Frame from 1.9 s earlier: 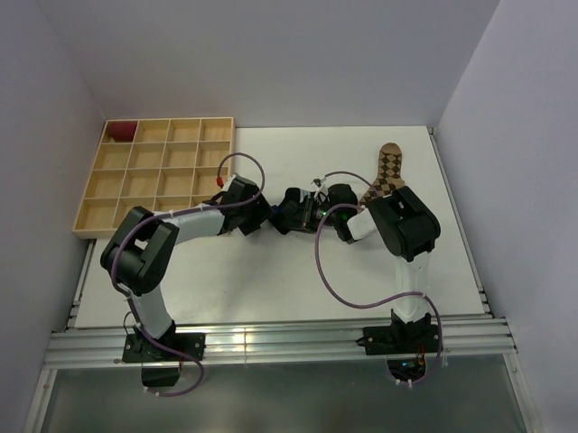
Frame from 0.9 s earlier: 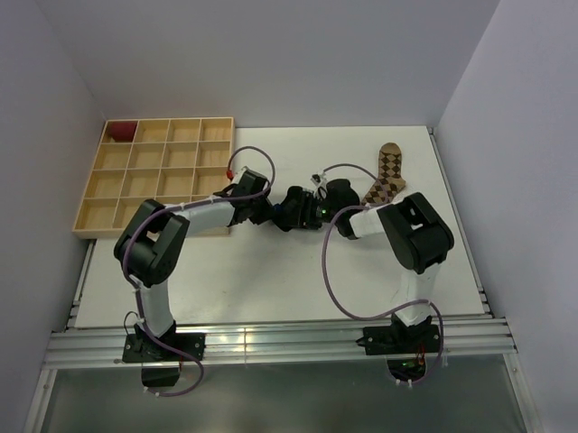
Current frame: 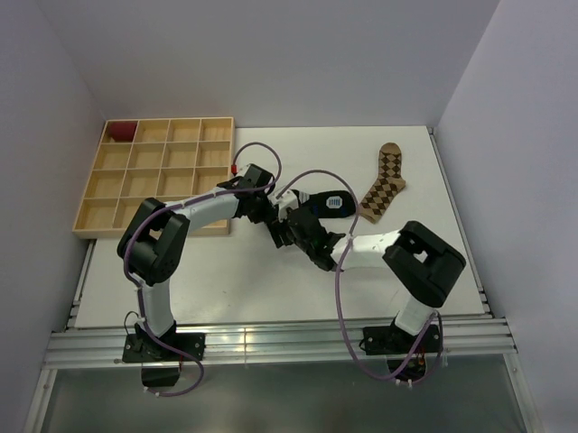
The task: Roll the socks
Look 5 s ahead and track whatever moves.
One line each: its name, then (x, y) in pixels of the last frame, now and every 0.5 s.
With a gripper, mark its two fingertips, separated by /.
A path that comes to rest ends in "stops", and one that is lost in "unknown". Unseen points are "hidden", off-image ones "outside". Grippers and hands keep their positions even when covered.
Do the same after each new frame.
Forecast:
black sock with white stripes: (315, 206) (315, 206) (315, 206) (309, 207) (302, 207) (301, 207) (301, 207) (301, 207) (303, 206) stops
robot's left gripper: (268, 219)/(273, 216) (268, 219)/(272, 216) (263, 221)/(273, 216) (251, 227)/(271, 215) (252, 226)/(271, 212) (254, 229)/(271, 216) (255, 226)/(269, 212) (261, 221)/(271, 211) (265, 218)/(272, 212) stops
robot's right gripper: (271, 228)/(287, 217) (271, 232)/(284, 222) (277, 226)/(277, 226) (276, 225)/(277, 224) (275, 225)/(276, 225) (274, 225)/(275, 225) (275, 225)/(275, 225) (275, 224)/(276, 224) (283, 225)/(294, 224) (271, 230)/(287, 218) (272, 235)/(284, 223)

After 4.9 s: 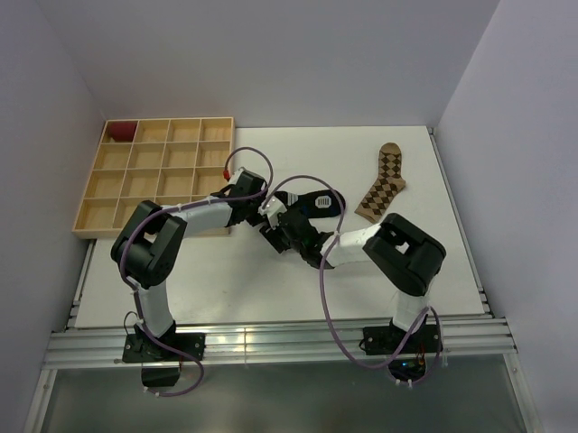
black sock with white stripes: (307, 206) (306, 206) (303, 206) (297, 208) (292, 208) (290, 209) (298, 210) (304, 212) stops
robot's left gripper: (266, 219)/(274, 213) (265, 218)/(273, 213) (261, 223)/(280, 212) (250, 231)/(270, 216) (248, 221)/(263, 206) (248, 223)/(261, 210) (264, 215)/(267, 212) (270, 219)/(273, 217) (270, 221)/(274, 218) (270, 221)/(274, 219) (261, 227)/(276, 216)
robot's right gripper: (272, 235)/(284, 223) (277, 226)/(277, 226) (281, 227)/(281, 227) (277, 228)/(277, 228) (273, 229)/(273, 229) (273, 230)/(273, 230) (278, 230)/(279, 230) (280, 221)/(296, 212) (271, 236)/(285, 222) (273, 230)/(281, 222) (278, 224)/(279, 223)

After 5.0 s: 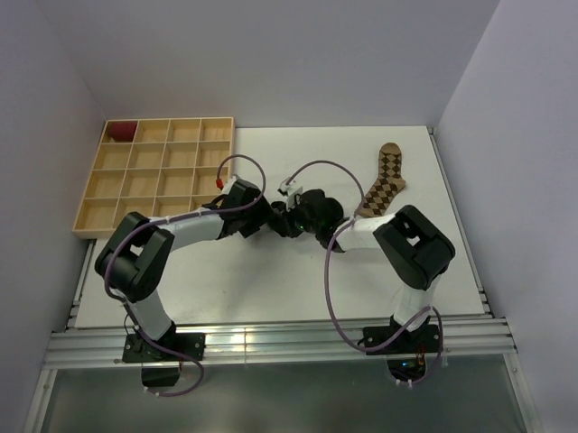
robot's left gripper: (260, 228)/(277, 215) (257, 229)/(275, 214) (263, 222)/(280, 208) (270, 217)/(281, 207) (274, 216)/(281, 209) (271, 217)/(278, 212) (267, 218)/(275, 214) (268, 218)/(275, 214) (266, 220)/(277, 213) (258, 228)/(277, 214) (258, 227)/(274, 213)
robot's right gripper: (279, 224)/(280, 223) (281, 218)/(282, 218) (282, 218)/(284, 219) (283, 219)/(284, 219) (288, 218)/(296, 219) (301, 212)/(310, 213) (298, 213)/(308, 213) (281, 216)/(291, 214) (285, 220)/(285, 220) (289, 221)/(289, 221) (291, 221)/(291, 221)

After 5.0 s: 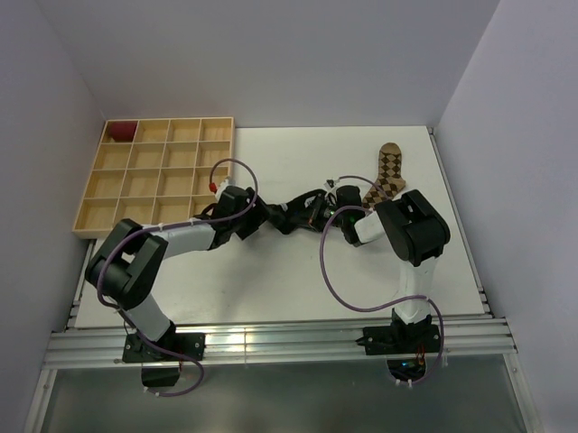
robot's left gripper: (258, 226)/(274, 212) (260, 220)/(277, 207) (262, 216)/(278, 205) (268, 213)/(280, 206) (273, 209)/(278, 206) (273, 210)/(280, 207) (273, 211)/(280, 207) (269, 213)/(277, 208) (260, 225)/(279, 211) (260, 225)/(279, 213) (266, 214)/(285, 204)
robot's right gripper: (291, 221)/(291, 221) (292, 220)/(292, 220) (292, 220)/(292, 220) (292, 220)/(292, 220) (293, 214)/(301, 218) (285, 217)/(300, 212) (279, 221)/(293, 214) (285, 217)/(285, 217) (289, 216)/(289, 216) stops

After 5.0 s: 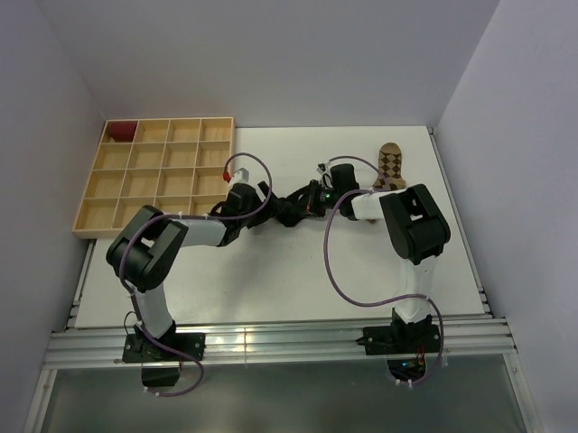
robot's left gripper: (265, 215)/(284, 204) (271, 209)/(289, 201) (276, 208)/(288, 203) (273, 216)/(285, 211) (272, 218)/(284, 212) (266, 222)/(286, 211) (259, 224)/(282, 210) (266, 222)/(287, 210) (270, 219)/(290, 207) (276, 213)/(292, 203) (280, 211)/(291, 205)
robot's right gripper: (290, 213)/(290, 213) (291, 213)/(291, 213) (292, 212)/(301, 215) (288, 228)/(302, 223) (282, 227)/(296, 220) (290, 222)/(290, 222) (296, 221)/(296, 221) (297, 219)/(297, 219) (297, 219)/(297, 219) (297, 219)/(297, 219) (298, 218)/(305, 221)

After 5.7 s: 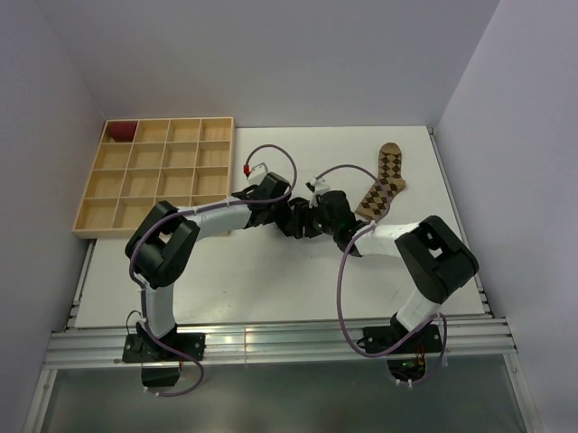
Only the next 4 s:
black sock with white stripes: (299, 215) (295, 215) (289, 215) (287, 210) (285, 207) (286, 210) (285, 215) (282, 219) (281, 221)
robot's left gripper: (275, 216)/(287, 211) (270, 217)/(285, 210) (260, 224)/(283, 211) (258, 215)/(278, 202) (264, 211)/(283, 198) (274, 206)/(282, 200) (277, 219)/(287, 214) (275, 222)/(286, 217) (271, 220)/(284, 215)
robot's right gripper: (287, 226)/(300, 222) (289, 224)/(289, 224) (289, 223)/(289, 223) (288, 217)/(288, 217) (289, 217)/(289, 217) (290, 217)/(298, 219) (279, 225)/(297, 215) (275, 235)/(290, 223) (281, 225)/(281, 225)

